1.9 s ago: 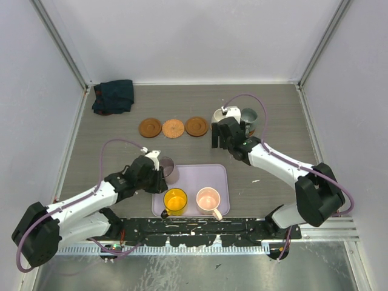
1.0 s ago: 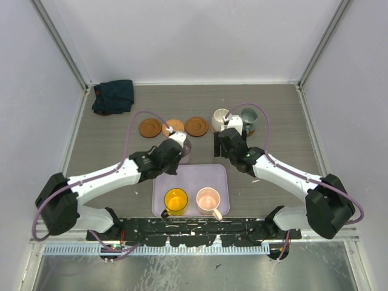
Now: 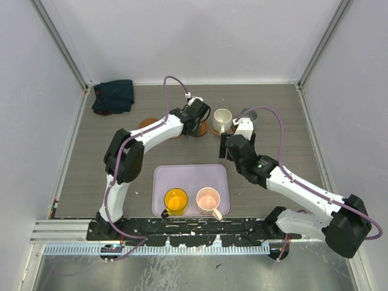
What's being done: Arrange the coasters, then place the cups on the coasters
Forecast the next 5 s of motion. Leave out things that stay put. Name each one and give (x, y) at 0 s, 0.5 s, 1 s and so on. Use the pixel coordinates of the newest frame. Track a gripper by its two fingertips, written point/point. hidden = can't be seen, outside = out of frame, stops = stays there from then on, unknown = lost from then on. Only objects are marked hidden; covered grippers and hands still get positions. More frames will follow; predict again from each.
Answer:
robot's left gripper: (190, 132)/(192, 132) (192, 133)/(194, 133) (194, 133)/(197, 133) (193, 132)/(198, 132) (184, 133)/(202, 133) (175, 131)/(196, 131) (161, 159)/(182, 166) (160, 185)/(177, 193) (164, 200)/(181, 212) (160, 205)/(175, 212) (163, 207)/(172, 212)
robot's right gripper: (223, 146)/(241, 145) (223, 146)/(241, 146) (223, 146)/(240, 146) (222, 147)/(240, 146) (222, 147)/(239, 146) (222, 146)/(241, 145) (226, 141)/(248, 142) (226, 140)/(248, 140) (227, 140)/(249, 140) (227, 141)/(249, 142) (226, 143)/(248, 144)

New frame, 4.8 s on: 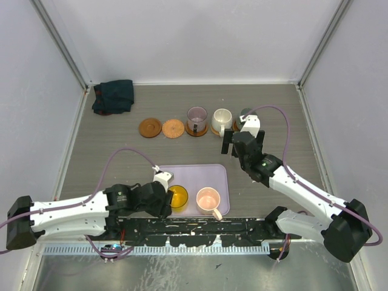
yellow mug: (176, 199) (178, 195) (174, 189) (177, 175) (169, 145) (172, 126) (175, 120) stops
robot's left gripper: (162, 207)/(171, 212) (165, 207)/(170, 209) (166, 200)/(168, 202) (169, 185)/(171, 186) (161, 154)/(164, 155) (168, 132)/(171, 132) stops
robot's right gripper: (226, 142)/(248, 143) (226, 144)/(248, 145) (225, 146)/(247, 146) (225, 146)/(246, 147) (224, 147)/(246, 147) (223, 147)/(245, 146) stops

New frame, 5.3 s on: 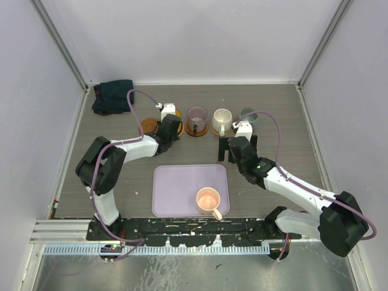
robot's left gripper: (170, 131)/(172, 131) (170, 131)/(172, 131) (169, 132)/(173, 132) (166, 130)/(177, 129) (159, 130)/(179, 128) (154, 128)/(175, 126) (157, 132)/(177, 132) (155, 133)/(174, 133) (153, 134)/(172, 133) (154, 134)/(175, 134) (157, 138)/(178, 140)
robot's right gripper: (221, 150)/(243, 148) (221, 150)/(242, 148) (221, 150)/(242, 149) (221, 150)/(242, 149) (222, 152)/(243, 150) (229, 159)/(251, 158) (230, 171)/(251, 169) (226, 177)/(248, 174) (226, 179)/(248, 176) (226, 177)/(248, 174) (219, 172)/(230, 167)

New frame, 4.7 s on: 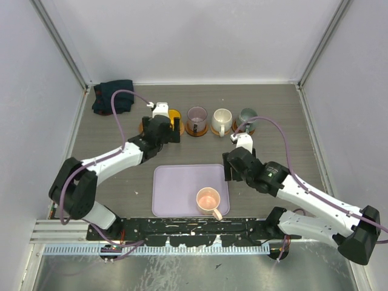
pink mug: (208, 201) (208, 201) (208, 201) (201, 198) (193, 183) (192, 180) (192, 180) (193, 179) (193, 179) (193, 179) (191, 175)
robot's left gripper: (156, 132)/(177, 132) (154, 150)/(175, 152) (150, 154)/(171, 156) (152, 156)/(173, 157) (152, 156)/(173, 159) (163, 165)/(182, 174) (173, 170)/(190, 184) (175, 179)/(189, 191) (177, 183)/(188, 193) (181, 185)/(188, 191) (183, 186)/(185, 188)
robot's right gripper: (226, 171)/(242, 168) (214, 180)/(224, 174) (208, 194)/(216, 187) (207, 192)/(209, 190) (201, 175)/(202, 174) (198, 175)/(203, 172) (193, 172)/(211, 165) (210, 145)/(235, 145) (219, 143)/(244, 144) stops

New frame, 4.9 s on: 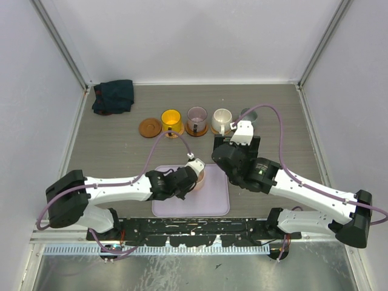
pink mug: (194, 178) (169, 150) (149, 133) (147, 123) (149, 119) (149, 120) (149, 121) (147, 123) (147, 123) (147, 123) (148, 120)
robot's left gripper: (184, 187)/(186, 188) (171, 164)/(174, 165) (141, 146)/(144, 146) (145, 134)/(148, 134) (147, 130)/(149, 129) (147, 131)/(150, 131) (147, 133)/(149, 133) (145, 135)/(148, 135) (145, 136)/(147, 136) (145, 135)/(148, 135) (147, 132)/(149, 132)
robot's right gripper: (220, 144)/(245, 145) (225, 149)/(249, 150) (230, 148)/(253, 151) (229, 146)/(252, 148) (227, 146)/(250, 148) (226, 147)/(249, 149) (225, 148)/(247, 149) stops

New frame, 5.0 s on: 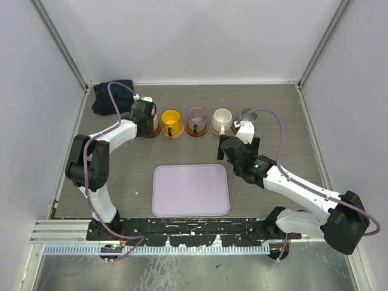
robot's left gripper: (147, 132)/(149, 132) (146, 133)/(149, 133) (145, 134)/(148, 134) (145, 134)/(148, 134) (141, 135)/(151, 134) (139, 135)/(150, 135) (136, 136)/(148, 135) (135, 138)/(146, 137) (124, 135)/(146, 133) (114, 144)/(137, 140) (100, 155)/(123, 148)
robot's right gripper: (224, 148)/(246, 150) (223, 148)/(245, 150) (222, 149)/(244, 150) (222, 149)/(244, 150) (222, 149)/(244, 150) (222, 149)/(244, 150) (222, 149)/(244, 150) (222, 149)/(244, 151) (236, 141)/(258, 144) (272, 132)/(291, 145) (275, 131)/(295, 145)

